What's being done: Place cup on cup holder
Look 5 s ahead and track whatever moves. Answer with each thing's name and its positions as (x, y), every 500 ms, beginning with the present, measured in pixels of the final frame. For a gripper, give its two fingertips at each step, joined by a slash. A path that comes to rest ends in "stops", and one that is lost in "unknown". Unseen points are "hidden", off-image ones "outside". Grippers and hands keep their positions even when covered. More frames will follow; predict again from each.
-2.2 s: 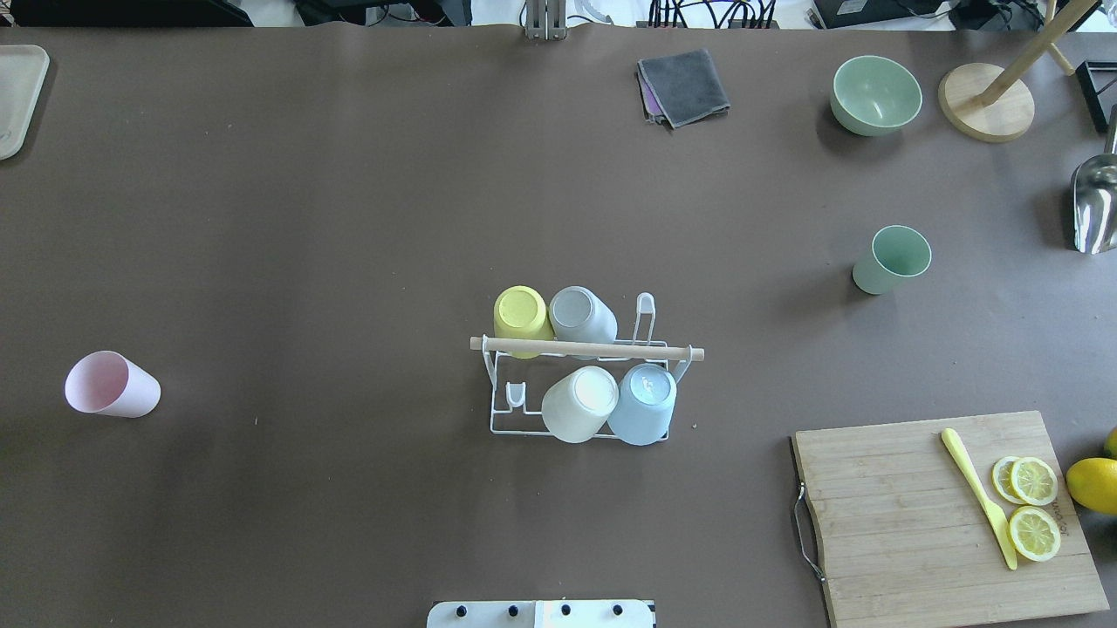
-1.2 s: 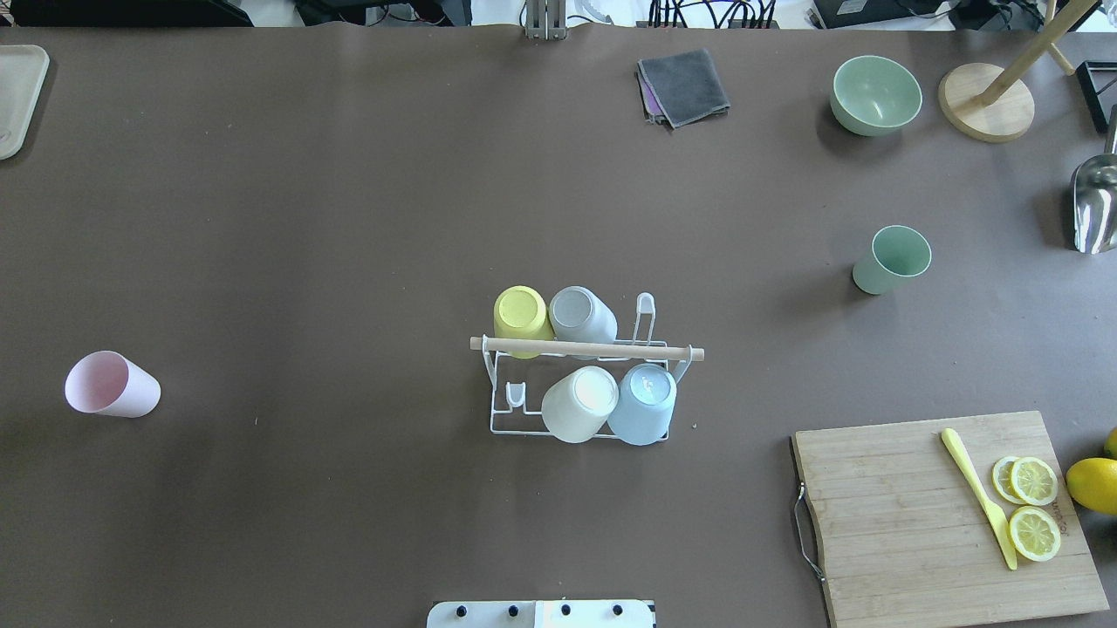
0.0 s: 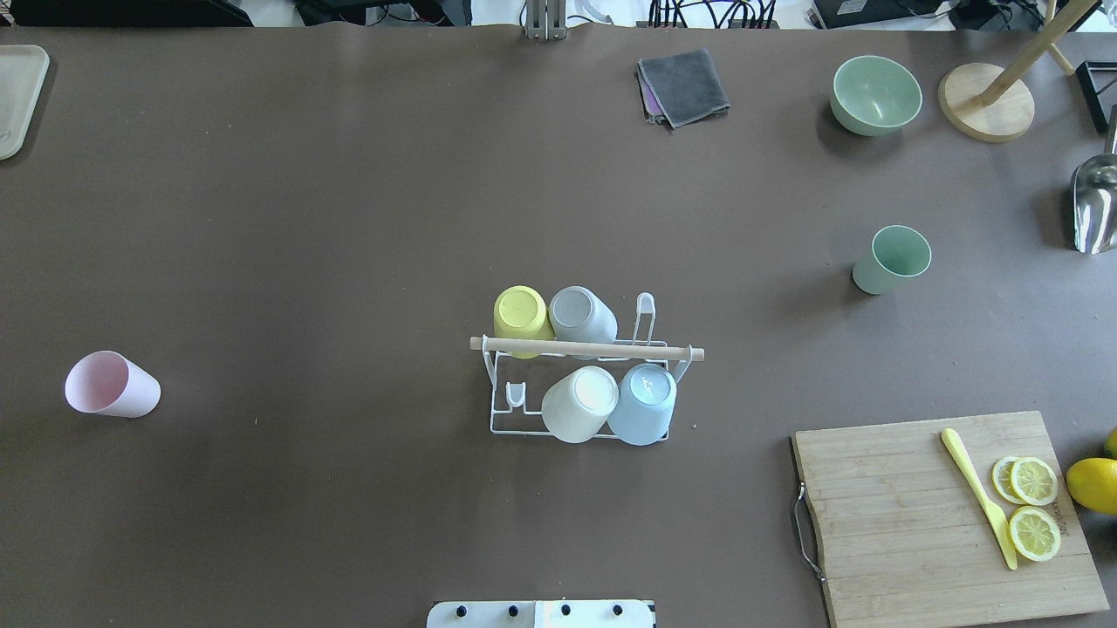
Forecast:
robot's left gripper: outside outside outside outside/(34, 222) (42, 228)/(98, 275) (98, 262)/(136, 320) (124, 316)/(138, 378) (134, 348)/(138, 411) (128, 362)/(131, 425) (113, 368)/(115, 431) (98, 375)/(100, 437)
robot's right gripper: outside outside outside outside outside outside outside (1015, 212)/(1071, 187) (919, 182)/(973, 159) (851, 192)/(904, 168) (842, 221)/(890, 192)

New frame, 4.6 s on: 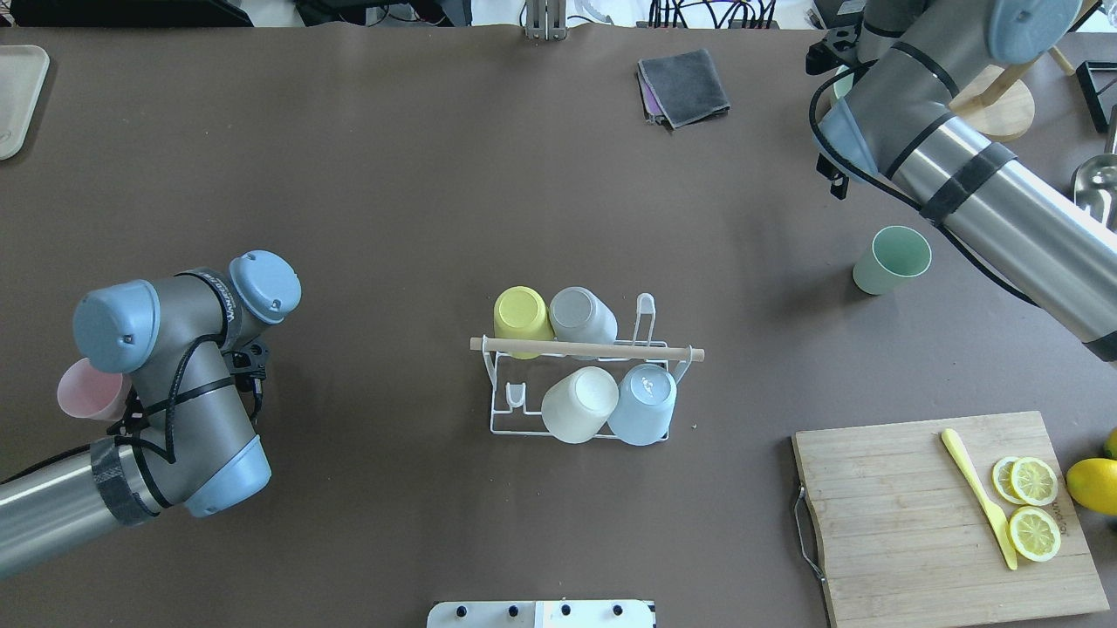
pink cup: (105, 391) (97, 396) (87, 401) (82, 401) (75, 377) hidden hidden (51, 194) (50, 166) (65, 153) (84, 143)
robot's left gripper: (109, 370)/(111, 432) (95, 376)/(97, 438) (84, 379)/(85, 441) (78, 382)/(79, 436) (63, 354)/(68, 400) (26, 293)/(31, 341) (27, 224)/(38, 274) (40, 176)/(53, 229) (36, 143)/(52, 198) (52, 127)/(71, 183) (77, 120)/(99, 174)
robot's right gripper: (839, 199)/(892, 174) (843, 226)/(890, 197) (846, 238)/(885, 203) (857, 255)/(896, 219) (858, 263)/(896, 225) (867, 265)/(899, 223) (870, 273)/(898, 229) (875, 278)/(899, 234) (876, 284)/(898, 241) (873, 291)/(894, 248) (874, 298)/(893, 255)

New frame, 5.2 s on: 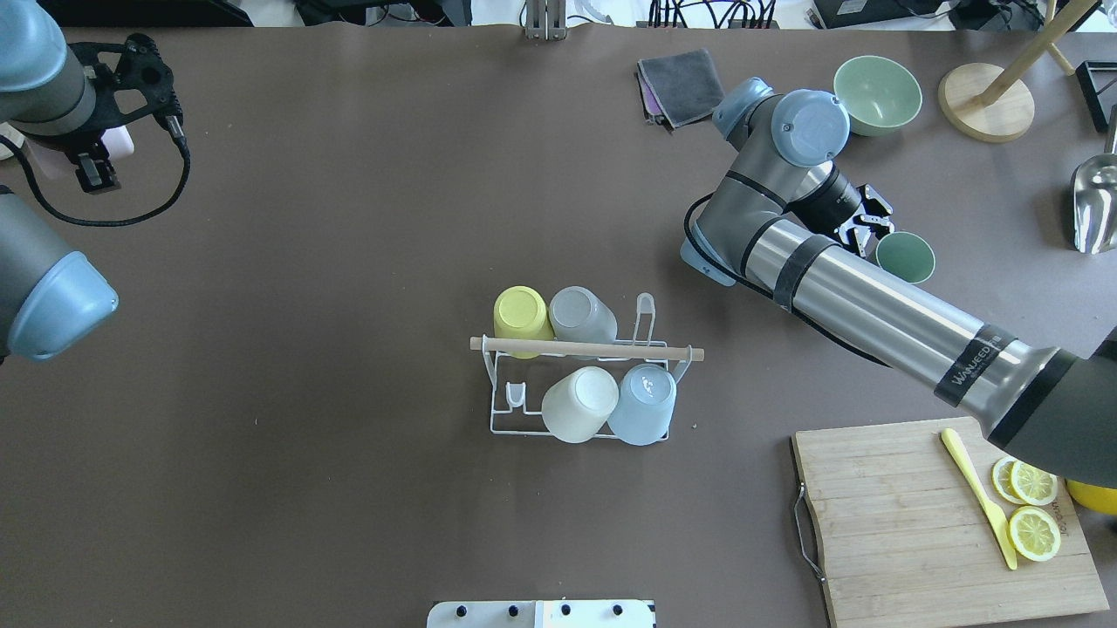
pink cup: (91, 140) (104, 127) (128, 107) (176, 116) (218, 128) (251, 147) (305, 233) (376, 334) (448, 357) (483, 380) (501, 392)
green cup: (897, 263) (898, 263) (903, 262) (915, 248) (903, 207) (839, 181) (796, 154) (765, 129) (722, 132) (683, 155) (658, 183)
robot's left gripper: (80, 118)/(102, 172) (96, 104)/(119, 159) (119, 86)/(146, 141) (169, 97)/(200, 150) (224, 114)/(257, 165) (264, 120)/(296, 175) (334, 199)/(359, 260) (402, 294)/(420, 361) (478, 320)/(496, 382) (516, 360)/(532, 424) (536, 365)/(551, 428)
robot's right gripper: (877, 299)/(895, 256) (886, 296)/(900, 258) (893, 294)/(904, 260) (906, 286)/(916, 249) (894, 244)/(905, 203) (834, 205)/(846, 167) (786, 175)/(800, 139) (759, 153)/(773, 114) (714, 155)/(731, 117) (664, 165)/(685, 127) (633, 209)/(652, 164)

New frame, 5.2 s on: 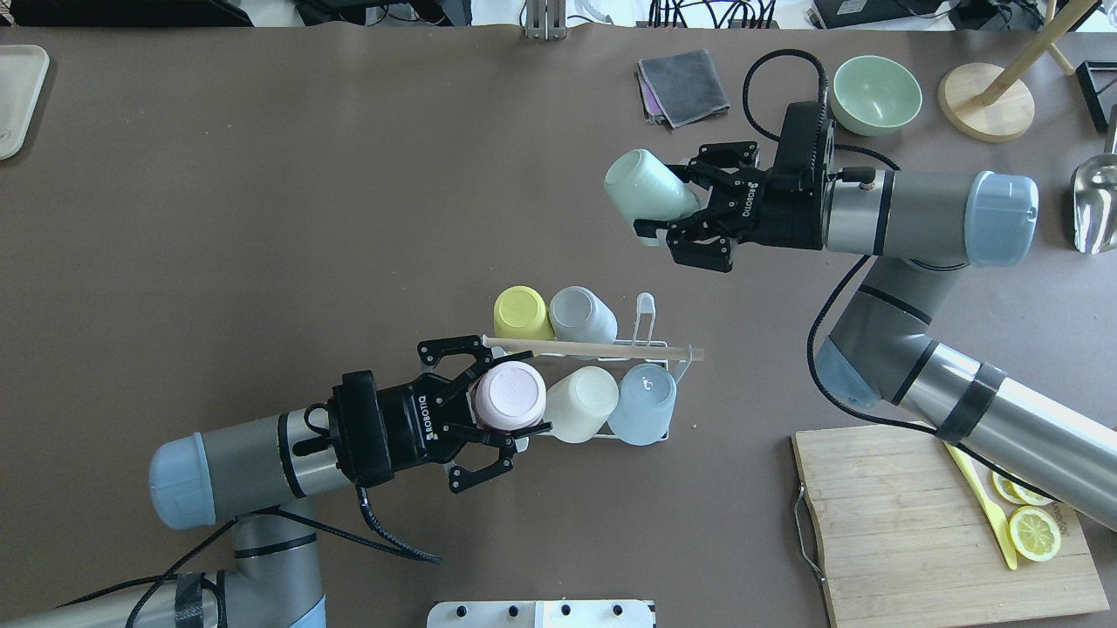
green cup: (649, 194) (643, 227) (635, 272) (634, 306) (641, 313) (649, 313) (656, 313) (667, 315) (673, 328) (665, 338) (663, 338)
light blue cup: (642, 405) (642, 405) (642, 405) (640, 414) (640, 420) (641, 422) (642, 424) stops
robot's left gripper: (535, 359)/(552, 421) (530, 348)/(549, 409) (538, 348)/(557, 407) (542, 349)/(562, 407) (540, 344)/(560, 403) (526, 337)/(552, 413) (521, 331)/(550, 410) (479, 286)/(512, 368) (421, 224)/(460, 302) (365, 182)/(407, 248) (307, 177)/(349, 235)
robot's right gripper: (635, 221)/(652, 173) (628, 256)/(645, 203) (620, 303)/(636, 247) (615, 337)/(629, 281) (624, 343)/(637, 288) (628, 338)/(641, 283) (637, 336)/(649, 281) (650, 343)/(663, 289) (669, 358)/(684, 286) (712, 369)/(722, 295) (811, 329)/(818, 268)

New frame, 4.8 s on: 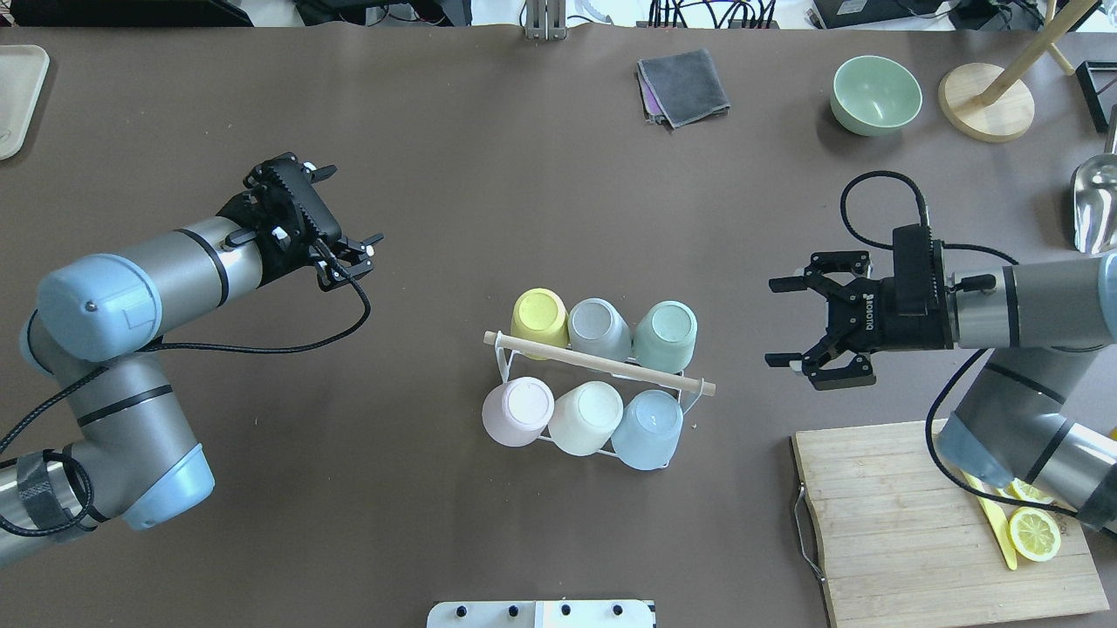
robot's left gripper: (334, 176)/(376, 237) (270, 175)/(312, 232) (206, 170)/(252, 228) (159, 161)/(210, 219) (119, 180)/(179, 228) (34, 206)/(104, 237) outside outside outside outside outside
robot's right gripper: (764, 354)/(769, 286) (867, 297)/(883, 245) (974, 260)/(1012, 229) (1091, 277)/outside outside outside outside outside stops

